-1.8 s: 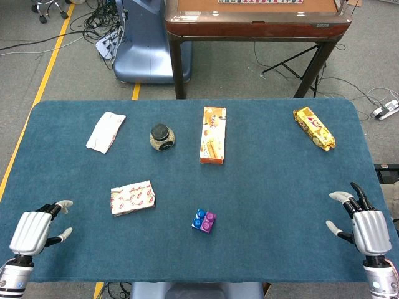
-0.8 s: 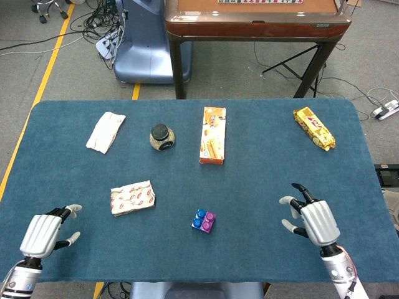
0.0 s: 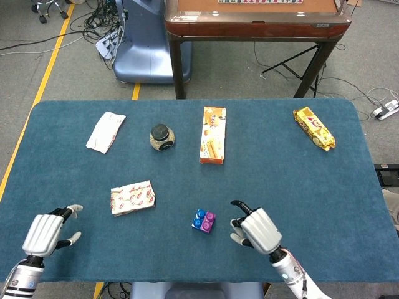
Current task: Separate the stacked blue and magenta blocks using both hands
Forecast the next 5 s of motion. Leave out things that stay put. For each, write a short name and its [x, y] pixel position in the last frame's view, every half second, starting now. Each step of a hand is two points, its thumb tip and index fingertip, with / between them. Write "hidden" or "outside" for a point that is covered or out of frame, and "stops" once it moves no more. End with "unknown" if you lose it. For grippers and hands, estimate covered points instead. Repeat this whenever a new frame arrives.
blue block: [203, 221] [203, 221] [203, 221] [203, 221] [204, 218] [208, 214] stops
magenta block: [208, 222] [208, 222] [208, 222] [208, 222] [210, 216] [213, 210] stops
left robot hand: [80, 234]/[82, 208] [81, 235]/[83, 209] [81, 236]/[83, 211] [82, 238]/[85, 213] [84, 239]/[87, 213] [87, 239]/[89, 213] [88, 239]/[92, 213] stops
right robot hand: [231, 235]/[233, 226] [214, 237]/[213, 227] [206, 236]/[203, 226] [203, 235]/[201, 224] [209, 229]/[207, 217] [219, 223]/[215, 210] [232, 221]/[223, 203] [235, 220]/[220, 195] [230, 219]/[212, 188] [226, 220]/[208, 191] [222, 220]/[208, 196]

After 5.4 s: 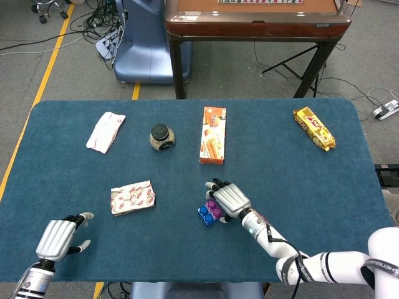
blue block: [209, 214] [208, 213] [211, 206] [209, 192] [206, 179] [201, 174] [198, 174] [191, 174] [184, 173] [180, 175] [178, 175]
magenta block: [214, 209] [213, 209] [218, 201] [217, 188] [216, 175] [211, 171] [207, 170] [200, 171] [193, 170] [190, 171] [188, 172]
left robot hand: [89, 241]/[93, 216] [90, 242]/[94, 216] [97, 237]/[102, 212] [126, 226]/[129, 194] [159, 208]/[160, 165] [175, 200]/[171, 154] [175, 196]/[170, 151] [179, 193]/[172, 149] [180, 191]/[173, 153] [180, 190]/[174, 157] [179, 189]/[174, 161]
right robot hand: [221, 219]/[208, 196] [219, 217]/[208, 197] [223, 212]/[213, 190] [222, 199]/[211, 176] [220, 188]/[210, 162] [214, 183]/[206, 157] [210, 183]/[202, 157] [203, 184]/[195, 157] [197, 183]/[188, 157] [192, 184]/[184, 158] [190, 185]/[183, 159]

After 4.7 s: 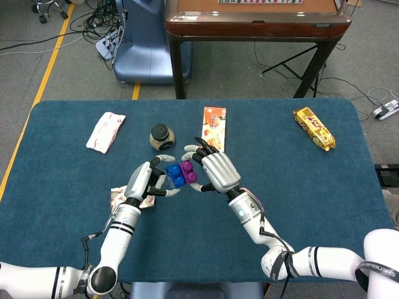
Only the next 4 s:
blue block: [178, 175] [178, 176] [178, 176] [176, 179] [172, 186] [171, 201] [181, 211] stops
magenta block: [188, 171] [188, 172] [188, 172] [190, 173] [198, 175] [216, 181] [236, 194] [245, 187] [251, 183]
left robot hand: [180, 189]/[175, 159] [179, 189]/[174, 163] [179, 190]/[174, 164] [178, 192]/[173, 166] [175, 197]/[171, 173] [175, 212]/[174, 188] [168, 213]/[170, 171] [128, 206]/[129, 168] [104, 201]/[105, 166]
right robot hand: [191, 184]/[183, 159] [190, 185]/[183, 159] [191, 185]/[183, 159] [192, 186]/[185, 159] [201, 188]/[194, 161] [219, 192]/[213, 168] [232, 196]/[223, 158] [277, 198]/[271, 157] [304, 199]/[300, 156]

